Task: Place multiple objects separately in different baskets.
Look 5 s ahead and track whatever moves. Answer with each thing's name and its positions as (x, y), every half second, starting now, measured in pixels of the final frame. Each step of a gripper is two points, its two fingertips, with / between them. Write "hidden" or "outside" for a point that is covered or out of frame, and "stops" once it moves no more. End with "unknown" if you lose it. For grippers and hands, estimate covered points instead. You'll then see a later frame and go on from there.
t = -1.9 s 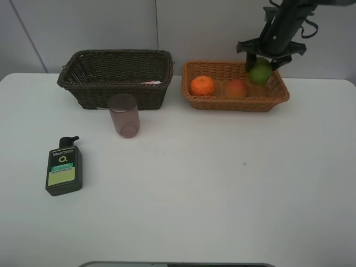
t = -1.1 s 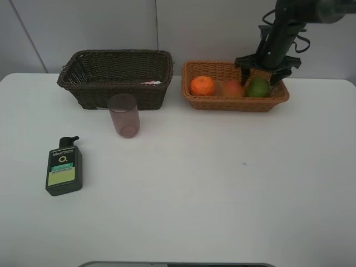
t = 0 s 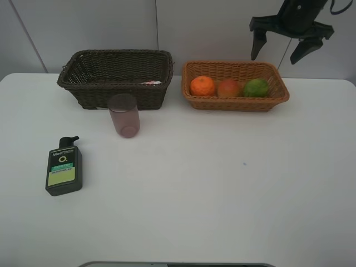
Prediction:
right gripper: (253, 60)/(293, 63) (298, 51)/(353, 55) outside outside outside outside outside outside outside outside outside

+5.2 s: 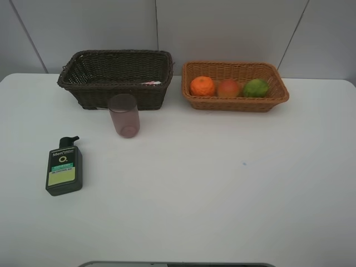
left gripper: outside outside (0, 162)/(25, 150) (7, 166)/(45, 154) (18, 166)/(61, 152) (30, 161)/(71, 145) (36, 158)/(78, 145) (40, 158)/(83, 145) (40, 163)/(83, 152) (41, 169)/(83, 158) (42, 173)/(84, 162)

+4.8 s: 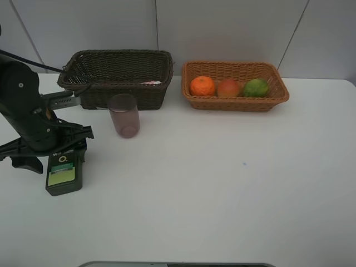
black pump bottle with green label: (64, 167) (64, 167) (65, 167) (65, 167) (65, 167) (65, 166) (66, 123) (75, 65) (96, 36) (107, 45) (112, 54)
left gripper: (42, 173)/(84, 162) (43, 172)/(85, 161) (46, 174)/(85, 165) (48, 175)/(85, 167) (48, 175)/(85, 167) (48, 174)/(85, 166) (48, 130)/(86, 124) (59, 70)/(93, 68) (85, 39)/(111, 40) (96, 47)/(121, 47) (101, 55)/(125, 55)

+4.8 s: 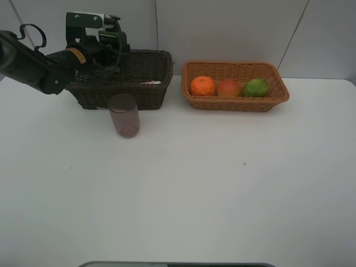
black pump bottle with green label: (112, 49) (112, 59) (111, 68) (111, 74) stops
left gripper: (101, 51)/(126, 51) (101, 59)/(125, 58) (100, 66)/(125, 65) (94, 68)/(122, 68) (80, 64)/(115, 65) (72, 68)/(109, 72) (80, 90)/(113, 94) (88, 101)/(118, 104) (94, 111)/(121, 111) (103, 117)/(121, 116) (114, 117)/(118, 115)

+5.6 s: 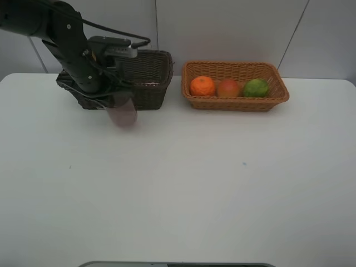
translucent pink cup: (120, 106) (124, 48) (133, 52) (140, 65) (141, 70) stops
left gripper: (110, 107)/(115, 105) (111, 47)/(115, 45) (123, 51)/(128, 49) (135, 66)/(139, 63) (137, 72)/(142, 70) (136, 67)/(144, 63) (135, 61)/(145, 56) (89, 34)/(115, 37) (18, 27)/(26, 34) outside outside

